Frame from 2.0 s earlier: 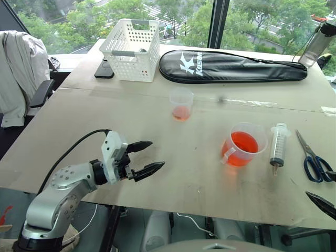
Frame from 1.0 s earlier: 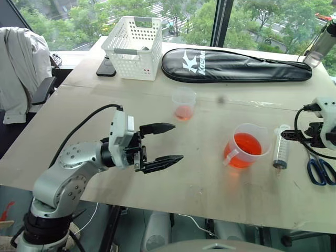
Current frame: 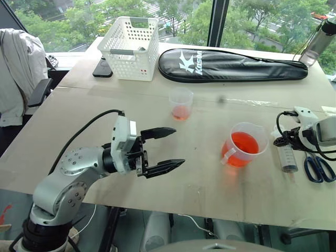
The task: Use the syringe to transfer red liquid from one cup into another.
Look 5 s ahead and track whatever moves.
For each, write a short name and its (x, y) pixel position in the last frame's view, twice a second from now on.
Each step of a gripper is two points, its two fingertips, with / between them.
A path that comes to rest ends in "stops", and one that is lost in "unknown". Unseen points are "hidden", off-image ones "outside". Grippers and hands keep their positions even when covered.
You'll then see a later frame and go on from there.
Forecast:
clear plastic syringe: (285, 150) (275, 133) (265, 117) (254, 109) (250, 113) (248, 113) (250, 112) (252, 111) (252, 110) (247, 110) (245, 111)
left gripper: (185, 160)/(177, 130) (201, 134)/(190, 109) (217, 108)/(202, 88) (237, 87)/(220, 71) (248, 94)/(235, 73) (257, 95)/(249, 81) (261, 92)/(251, 78) (265, 89)/(252, 76) (265, 87)/(257, 78) (260, 89)/(257, 84) (257, 93)/(254, 88)
right gripper: (274, 143)/(286, 136) (263, 128)/(279, 121) (253, 112)/(272, 106) (241, 105)/(263, 101) (237, 109)/(259, 106) (235, 109)/(256, 106) (238, 108)/(259, 104) (240, 106)/(261, 103) (239, 105)/(261, 101) (235, 105)/(256, 102) (232, 108)/(253, 105)

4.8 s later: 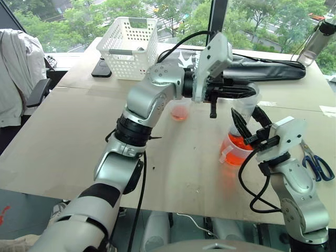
clear plastic syringe: (244, 111) (246, 112) (251, 112) (255, 113) (256, 113) (256, 110) (257, 105) (257, 100) (253, 100) (252, 99) (253, 96)
left gripper: (256, 93)/(253, 88) (258, 94)/(255, 88) (262, 94)/(259, 88) (268, 92)/(264, 87) (269, 89)/(266, 85) (263, 91)/(258, 82) (253, 94)/(244, 80) (250, 106)/(239, 84) (262, 110)/(248, 90) (264, 108)/(253, 94) (264, 106)/(250, 88)
right gripper: (232, 108)/(253, 104) (233, 108)/(254, 105) (237, 109)/(259, 106) (242, 111)/(263, 108) (242, 114)/(264, 110) (242, 112)/(264, 108) (242, 107)/(264, 104) (242, 103)/(264, 99) (239, 103)/(261, 98) (238, 103)/(260, 98) (238, 100)/(261, 95)

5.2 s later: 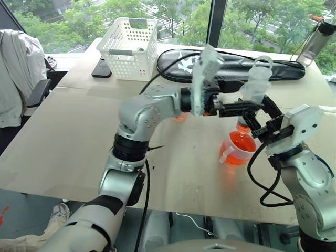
clear plastic syringe: (254, 93) (259, 97) (246, 47) (184, 54) (177, 57) (178, 56) (178, 57) (177, 57) (177, 58) (174, 56) (171, 59)
left gripper: (265, 106)/(248, 84) (232, 74)/(216, 60) (171, 36)/(151, 39) (146, 38)/(126, 42) (163, 38)/(142, 34) (171, 33)/(152, 25) (171, 34)/(155, 28) (172, 28)/(162, 24) (173, 23)/(168, 21) (171, 20)/(168, 18) (168, 25)/(164, 22)
right gripper: (239, 98)/(261, 93) (245, 100)/(267, 94) (235, 40)/(257, 36) (173, 53)/(192, 49) (167, 58)/(185, 53) (168, 57)/(186, 53) (169, 58)/(186, 54) (169, 59)/(186, 54) (170, 59)/(186, 54) (166, 58)/(183, 53) (162, 61)/(180, 55)

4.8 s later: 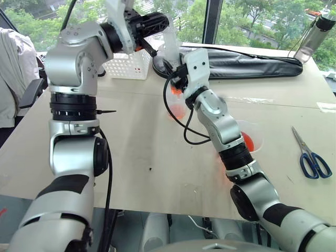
clear plastic syringe: (172, 57) (170, 63) (169, 68) (168, 69) (167, 68) (164, 67) (162, 65) (158, 64) (122, 45) (123, 108) (133, 127)
left gripper: (169, 20)/(165, 18) (167, 32)/(163, 29) (166, 41)/(162, 37) (164, 44)/(160, 40) (166, 46)/(159, 42) (170, 51)/(158, 45) (174, 56)/(157, 48) (164, 55)/(150, 50) (114, 20)/(109, 19) (128, 94)/(124, 91) (148, 119)/(143, 115)
right gripper: (163, 59)/(181, 54) (160, 64)/(178, 58) (158, 67)/(176, 60) (157, 67)/(176, 60) (156, 67)/(174, 59) (155, 67)/(172, 58) (153, 67)/(170, 57) (149, 70)/(172, 48) (202, 114)/(217, 81) (221, 154)/(230, 117) (223, 171)/(234, 135)

